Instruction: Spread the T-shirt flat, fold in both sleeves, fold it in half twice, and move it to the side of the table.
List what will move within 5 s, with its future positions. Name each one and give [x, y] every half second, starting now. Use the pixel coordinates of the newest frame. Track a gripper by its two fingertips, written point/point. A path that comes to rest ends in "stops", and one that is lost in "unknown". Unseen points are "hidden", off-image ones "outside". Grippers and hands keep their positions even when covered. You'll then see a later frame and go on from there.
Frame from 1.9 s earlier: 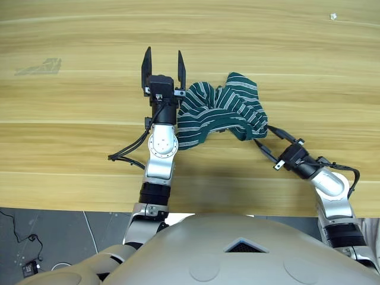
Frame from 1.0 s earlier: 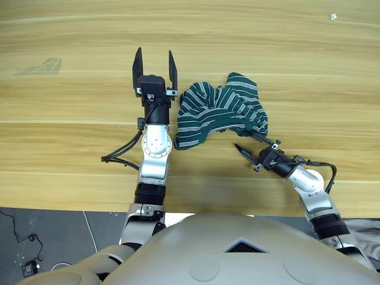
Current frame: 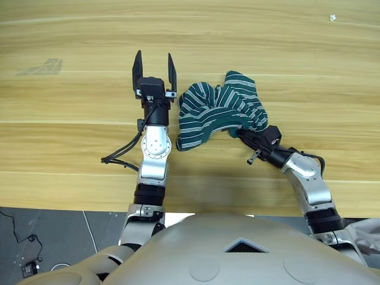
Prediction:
green striped T-shirt: [222, 110] [219, 117] [217, 120] [221, 116] [222, 116] [219, 115] [217, 115] stops
left gripper: [140, 50]/[169, 53] [140, 51]/[169, 54] [148, 59]/[177, 66] [176, 113]/[200, 129] [178, 130]/[205, 147] [180, 130]/[201, 143] [181, 129]/[197, 138] [183, 129]/[193, 135] [184, 130]/[188, 132] [184, 130]/[188, 132] [173, 118]/[177, 120]
right gripper: [236, 132]/[239, 129] [240, 130]/[243, 127] [243, 116]/[245, 113] [241, 87]/[244, 84] [242, 82]/[244, 78] [238, 82]/[241, 78] [237, 84]/[239, 79] [242, 96]/[246, 90] [247, 109]/[252, 100] [252, 125]/[258, 116] [252, 122]/[257, 115]

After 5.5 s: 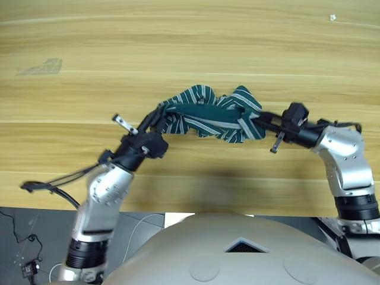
green striped T-shirt: [214, 114] [210, 50] [214, 45] [216, 52] [214, 42] [213, 34] [217, 36] [215, 68] [209, 123] [209, 131] [209, 136]
left gripper: [161, 106]/[166, 108] outside [156, 44]/[157, 49] outside outside outside outside [185, 88]/[185, 92] [182, 175]/[182, 181] [177, 174]/[173, 189] [162, 148]/[161, 169]
right gripper: [252, 119]/[256, 114] outside [302, 40]/[306, 26] outside outside outside outside [264, 65]/[266, 61] [263, 155]/[264, 151] [267, 167]/[268, 156] [268, 155]/[270, 142]

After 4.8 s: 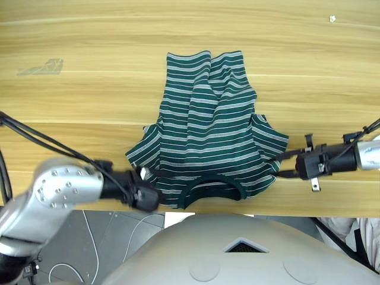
green striped T-shirt: [208, 136] [209, 136] [210, 138] [209, 142] [208, 141] [214, 133] [222, 122] stops
left gripper: [174, 173]/[168, 195] [149, 124]/[153, 143] [145, 128]/[152, 146] [141, 131]/[148, 148] [121, 108]/[132, 126] [113, 85]/[128, 104] [108, 79]/[127, 97] [93, 70]/[120, 82] [119, 132]/[138, 131] [139, 154]/[150, 152] [141, 152]/[145, 151]
right gripper: [269, 173]/[270, 159] [269, 139]/[272, 129] [278, 155]/[281, 144] [275, 158]/[276, 147] [265, 130]/[265, 119] [243, 106]/[243, 95] [263, 61]/[272, 54] [309, 3]/[332, 2] [369, 8]/[379, 6] [368, 9]/[375, 6] [343, 16]/[361, 11]

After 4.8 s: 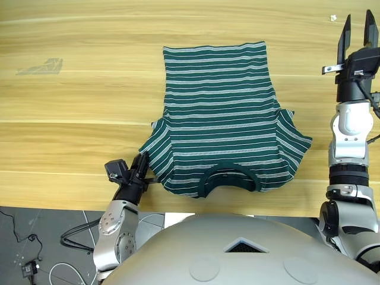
left gripper: [142, 153]/[147, 151] [155, 152]/[159, 150] [175, 144]/[181, 144] [173, 126]/[182, 130] [170, 109]/[183, 117] [100, 95]/[112, 95] [110, 102]/[122, 102] [114, 104]/[125, 104] [119, 105]/[130, 106] [131, 107]/[142, 107] [139, 113]/[150, 116]
right gripper: [350, 14]/[368, 9] [333, 19]/[351, 13] [321, 26]/[337, 19] [310, 35]/[326, 29] [299, 44]/[314, 38] [304, 128]/[313, 118] [297, 145]/[304, 137] [296, 146]/[302, 139] [294, 144]/[296, 141] [273, 143]/[275, 140] [263, 142]/[266, 136]

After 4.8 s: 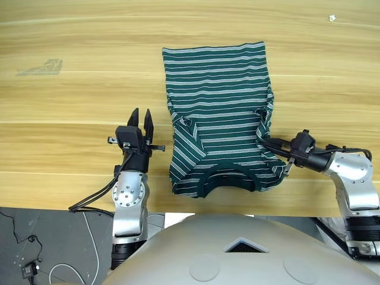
green striped T-shirt: [220, 119] [219, 119] [218, 120] [218, 120] [218, 120] [218, 120] [218, 126] [219, 136] [220, 146] [219, 129] [218, 106]
left gripper: [138, 107]/[148, 109] [142, 120]/[152, 126] [145, 133]/[155, 143] [150, 146]/[158, 159] [158, 158]/[164, 167] [167, 170]/[169, 175] [165, 178]/[166, 181] [158, 183]/[158, 187] [150, 188]/[150, 192] [152, 142]/[154, 147] [155, 84]/[160, 89]
right gripper: [260, 143]/[262, 139] [267, 141]/[272, 131] [274, 138]/[282, 123] [279, 139]/[288, 121] [271, 153]/[277, 142] [263, 168]/[266, 162] [266, 176]/[267, 172] [276, 181]/[276, 175] [285, 186]/[285, 178] [279, 140]/[280, 130] [269, 83]/[272, 71]

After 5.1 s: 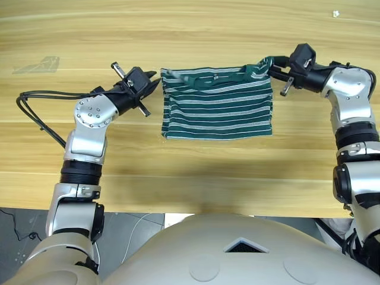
green striped T-shirt: [217, 101] [218, 101] [242, 98] [257, 110] [235, 128] [219, 123] [216, 124] [216, 124] [216, 125] [211, 126] [206, 128]
left gripper: [156, 72]/[161, 78] [148, 52]/[164, 67] [146, 48]/[167, 66] [153, 57]/[172, 75] [165, 68]/[183, 87] [175, 74]/[192, 95] [177, 86]/[191, 107] [177, 117]/[182, 136] [177, 148]/[173, 165] [176, 158]/[173, 170] [175, 167]/[174, 175]
right gripper: [267, 71]/[270, 59] [253, 76]/[259, 64] [274, 83]/[279, 73] [290, 115]/[293, 105] [261, 154]/[260, 144] [233, 143]/[233, 132] [231, 135]/[233, 120] [245, 155]/[246, 135] [260, 175]/[260, 149] [258, 170]/[258, 152] [257, 165]/[256, 154]

